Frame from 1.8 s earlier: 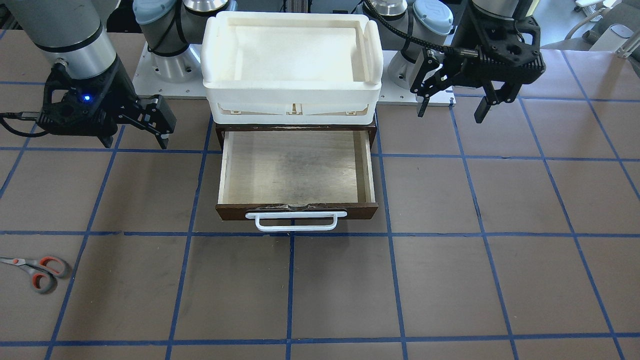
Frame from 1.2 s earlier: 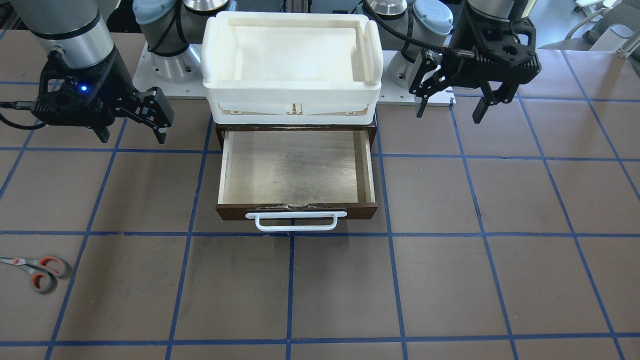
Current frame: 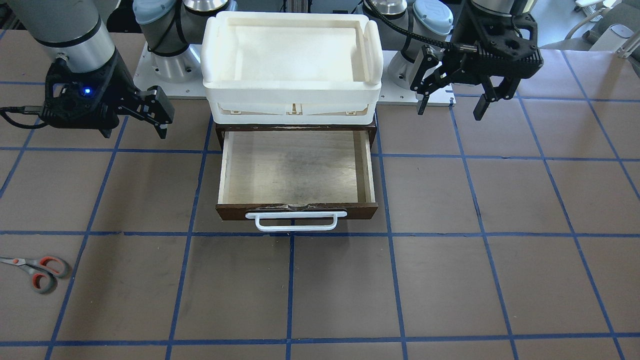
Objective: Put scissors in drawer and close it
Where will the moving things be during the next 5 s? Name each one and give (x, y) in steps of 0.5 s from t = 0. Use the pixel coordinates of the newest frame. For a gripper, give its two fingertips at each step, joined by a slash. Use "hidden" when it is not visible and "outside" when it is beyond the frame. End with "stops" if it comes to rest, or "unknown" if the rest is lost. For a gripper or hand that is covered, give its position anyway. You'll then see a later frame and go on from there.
left gripper: (164, 138)/(107, 137) (130, 156)/(73, 164) (96, 174)/(39, 191) (63, 192)/(5, 218) (34, 211)/(0, 238) (21, 235)/(0, 262) (23, 245)/(0, 277) (29, 251)/(1, 286) (32, 252)/(6, 285) (35, 251)/(12, 282) (36, 250)/(17, 278)

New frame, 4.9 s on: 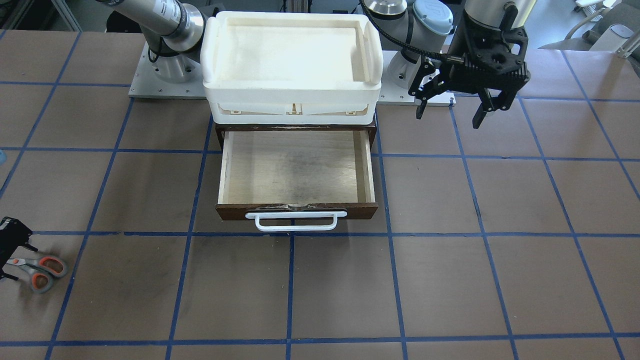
red and grey scissors: (31, 270) (28, 265) (24, 261) (38, 253) (102, 237) (166, 220) (249, 193) (284, 176) (295, 167) (295, 172) (296, 179)
left gripper: (37, 250)/(17, 279) (29, 248)/(13, 272) (20, 246)/(8, 265) (29, 241)/(21, 256) (89, 230)/(83, 243) (149, 219)/(146, 229) (237, 193)/(238, 202) (277, 176)/(279, 185) (290, 167)/(292, 176) (280, 170)/(274, 187) (259, 174)/(236, 208)
right gripper: (418, 118)/(475, 128) (424, 116)/(482, 125) (430, 114)/(488, 122) (435, 113)/(493, 120) (437, 115)/(494, 120) (438, 116)/(495, 121) (434, 117)/(489, 122) (436, 109)/(489, 114) (440, 98)/(493, 102) (441, 102)/(494, 106) (443, 108)/(497, 112)

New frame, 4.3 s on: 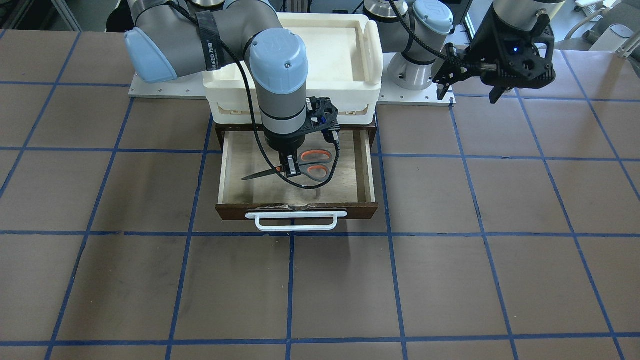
red and grey scissors: (295, 168) (296, 175) stops
left gripper: (290, 168)/(292, 177) (269, 172)/(255, 198) (247, 177)/(216, 217) (208, 192)/(159, 216) (174, 203)/(111, 213) (166, 198)/(102, 203) (166, 184)/(103, 186) (166, 170)/(104, 170) (168, 160)/(107, 160) (169, 151)/(109, 151) (169, 150)/(109, 150)
right gripper: (440, 99)/(493, 103) (442, 105)/(496, 109) (442, 113)/(496, 118) (411, 152)/(467, 159) (377, 190)/(434, 200) (331, 227)/(385, 240) (322, 236)/(375, 247) (313, 243)/(364, 253) (302, 247)/(352, 255) (292, 250)/(340, 257) (291, 246)/(339, 253)

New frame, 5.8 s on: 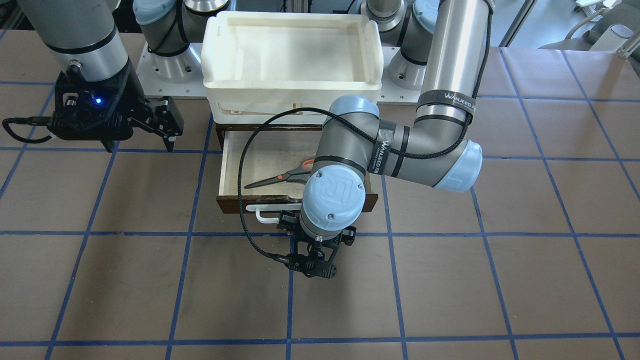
red and grey scissors: (296, 175) (296, 172) (296, 169) (296, 166) (296, 163) (296, 160) (296, 153) (296, 146) hidden hidden hidden
wooden drawer with white handle: (296, 171) (296, 168) (296, 165) (296, 162) (296, 159) (296, 156) (296, 149) (296, 142) (296, 136) (296, 129) (296, 127)
right gripper: (291, 239)/(340, 246) (292, 233)/(342, 241) (293, 228)/(343, 236) (294, 223)/(344, 232) (294, 219)/(344, 227) (294, 215)/(344, 223) (296, 205)/(345, 213) (298, 195)/(347, 203) (300, 186)/(349, 193) (301, 178)/(350, 184) (302, 172)/(351, 179)

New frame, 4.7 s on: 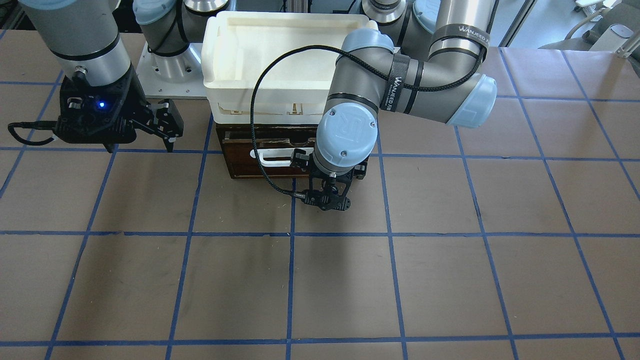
right gripper: (302, 175)/(351, 181) (302, 170)/(351, 177) (302, 168)/(352, 175) (302, 165)/(352, 172) (303, 160)/(353, 168) (303, 156)/(354, 164) (304, 153)/(355, 161) (308, 150)/(359, 158) (329, 145)/(382, 153) (369, 140)/(423, 144) (408, 136)/(462, 135)

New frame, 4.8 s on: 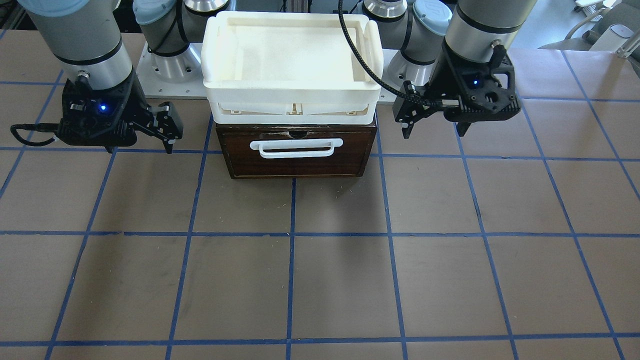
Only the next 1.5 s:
right gripper: (406, 138)/(461, 136) (410, 134)/(465, 132) (414, 129)/(468, 129) (417, 126)/(471, 126)

